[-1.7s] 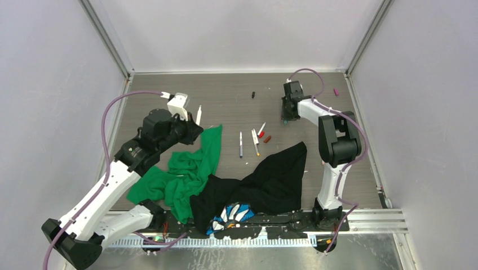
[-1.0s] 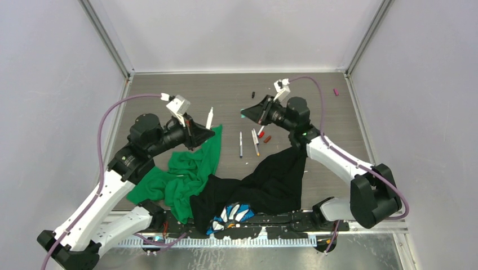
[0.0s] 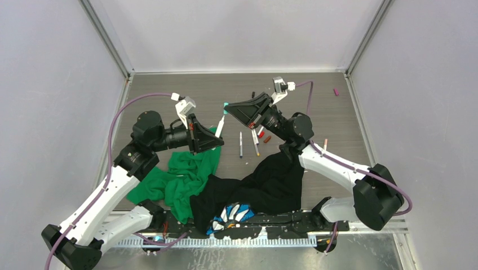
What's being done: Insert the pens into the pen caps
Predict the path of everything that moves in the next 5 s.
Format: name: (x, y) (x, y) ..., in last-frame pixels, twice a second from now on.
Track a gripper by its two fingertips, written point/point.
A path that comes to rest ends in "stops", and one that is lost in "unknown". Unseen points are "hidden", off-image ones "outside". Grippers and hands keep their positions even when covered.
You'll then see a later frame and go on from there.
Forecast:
white pen: (219, 132) (218, 132) (218, 132) (217, 133) (216, 133) (216, 135) (215, 138) (213, 140) (213, 143) (214, 146) (214, 149)
teal pen cap: (226, 109) (225, 108) (224, 108) (222, 110) (221, 112) (220, 115) (219, 119) (217, 122) (217, 127) (218, 131) (219, 135)
robot's left gripper: (223, 140)/(223, 140) (223, 139)/(223, 140) (223, 139)/(224, 140) (223, 138)/(224, 139) (222, 137)/(222, 138) (220, 140)/(221, 141) (217, 143)/(218, 144) (216, 146)/(217, 147) (214, 139)/(215, 139) (214, 140)/(215, 141) (225, 153)/(226, 154)
robot's right gripper: (226, 105)/(226, 104) (224, 105)/(224, 104) (224, 105)/(224, 104) (223, 105)/(224, 104) (222, 108)/(222, 107) (220, 114)/(221, 113) (217, 118)/(219, 117) (216, 120)/(217, 120) (217, 141)/(227, 132) (249, 118)/(259, 112) (247, 117)/(255, 109)

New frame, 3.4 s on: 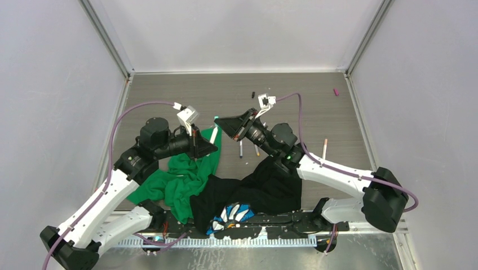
white pen: (213, 139) (213, 143) (214, 146) (214, 149) (214, 152) (215, 155) (215, 158) stops
teal pen cap: (217, 122) (217, 126) (218, 130) (219, 135) (220, 139) (221, 143) (221, 148) stops
robot's left gripper: (216, 145)/(216, 146) (215, 140)/(216, 141) (212, 138)/(213, 138) (224, 152)/(225, 153) (227, 158)/(228, 159) (227, 158)/(227, 159) (225, 157)/(226, 158) (219, 163)/(220, 164) (212, 174)/(213, 175) (208, 180)/(209, 181) (210, 185)/(211, 186)
robot's right gripper: (215, 120)/(217, 119) (214, 139)/(224, 132) (247, 119)/(258, 113) (248, 116)/(255, 108) (229, 135)/(234, 129) (229, 134)/(231, 132) (227, 135)/(229, 133) (223, 143)/(224, 142) (217, 154)/(219, 153) (212, 161)/(213, 160) (208, 164)/(210, 164)

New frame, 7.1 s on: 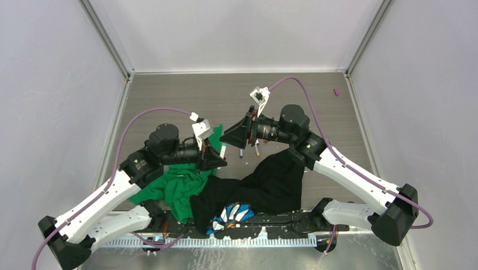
white pen: (222, 157) (222, 159) (223, 161) (223, 164) (223, 167) (220, 171) (217, 176) (215, 178) (213, 178) (211, 177) (208, 176)
teal pen cap: (225, 145) (225, 146) (226, 147) (226, 150) (226, 154) (224, 157) (222, 162) (219, 164) (217, 164) (214, 163) (210, 162)
robot's left gripper: (226, 161)/(227, 162) (226, 161)/(227, 162) (227, 164)/(227, 166) (227, 168)/(228, 169) (226, 172)/(227, 173) (222, 173)/(223, 175) (221, 180)/(221, 181) (217, 181)/(218, 182) (216, 184)/(217, 185) (214, 181)/(215, 182) (213, 180)/(214, 181)
robot's right gripper: (220, 137)/(224, 131) (221, 136)/(222, 135) (222, 141)/(223, 139) (222, 145)/(223, 142) (223, 149)/(223, 146) (219, 151)/(220, 150) (218, 159)/(218, 157) (213, 160)/(214, 158) (212, 162)/(213, 160) (210, 160)/(211, 158) (206, 160)/(207, 158)

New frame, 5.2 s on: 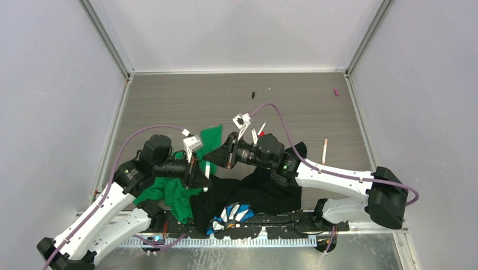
white pen: (207, 175) (212, 175) (216, 175) (215, 175) (213, 176) (212, 180) (210, 182) (210, 176) (213, 160) (215, 152) (220, 159)
teal pen cap: (208, 161) (215, 163) (220, 164) (219, 164) (217, 166) (216, 169) (213, 170) (212, 165) (215, 149) (216, 140) (223, 146)
robot's left gripper: (211, 180)/(212, 181) (214, 181)/(215, 182) (219, 180)/(219, 181) (218, 179)/(218, 180) (216, 180)/(217, 181) (215, 183)/(215, 185) (213, 185)/(213, 187) (211, 186)/(211, 187) (215, 181)/(215, 183) (216, 152)/(217, 153) (226, 167)/(226, 168)
robot's right gripper: (203, 160)/(205, 159) (208, 161)/(209, 160) (216, 162)/(217, 159) (215, 161)/(217, 159) (214, 162)/(215, 160) (211, 166)/(213, 164) (209, 169)/(210, 167) (207, 170)/(208, 168) (213, 163)/(215, 161) (232, 161)/(246, 149) (243, 132)/(249, 123)

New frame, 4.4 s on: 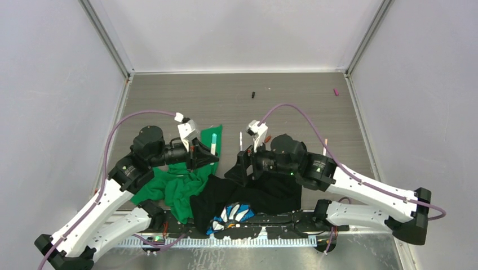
white pen: (214, 151) (219, 157) (224, 164) (226, 168) (227, 168) (227, 168) (226, 168) (224, 168) (222, 172) (219, 177) (217, 178)
teal pen cap: (214, 139) (221, 145) (227, 150) (231, 155) (231, 157) (231, 157) (229, 157) (228, 156) (226, 161) (223, 165) (220, 166)
robot's left gripper: (218, 155)/(218, 157) (223, 161)/(224, 162) (230, 173)/(230, 174) (231, 175)/(231, 177) (231, 175)/(231, 177) (231, 175)/(231, 176) (230, 172)/(230, 174) (228, 172)/(228, 173) (226, 177)/(226, 179) (223, 183)/(224, 184) (221, 183)/(221, 184)
robot's right gripper: (226, 172)/(239, 159) (243, 129)/(252, 122) (239, 155)/(240, 143) (229, 156)/(231, 146) (229, 154)/(230, 147) (228, 153)/(229, 150) (227, 150)/(228, 148) (226, 151)/(227, 148) (224, 158)/(224, 155) (220, 164)/(221, 161) (217, 165)/(218, 162)

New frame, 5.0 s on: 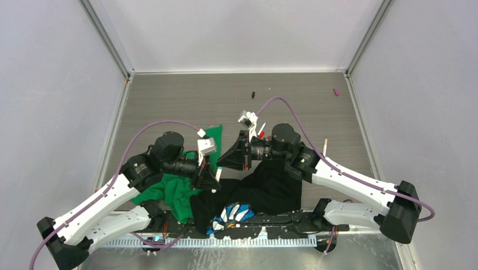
white pen: (217, 178) (216, 179) (214, 180) (214, 183) (214, 185) (215, 184) (215, 186) (216, 175) (219, 155) (222, 158) (225, 163)
teal pen cap: (220, 166) (218, 167) (217, 169) (217, 170) (217, 171) (220, 169) (220, 171) (220, 161) (222, 143) (225, 146) (230, 151)
robot's left gripper: (221, 183)/(221, 184) (218, 182)/(219, 183) (218, 185)/(218, 186) (217, 187)/(218, 188) (217, 189)/(218, 190) (220, 186)/(220, 187) (219, 187)/(219, 188) (219, 187)/(220, 188) (223, 159)/(223, 160) (226, 163)/(227, 165) (227, 166)/(228, 167)
robot's right gripper: (216, 165)/(217, 162) (214, 165)/(215, 162) (213, 168)/(214, 166) (212, 170)/(213, 168) (213, 174)/(214, 171) (216, 171)/(217, 169) (215, 175)/(216, 173) (215, 176)/(216, 173) (236, 193)/(245, 179) (240, 157)/(249, 143) (229, 150)/(236, 140)

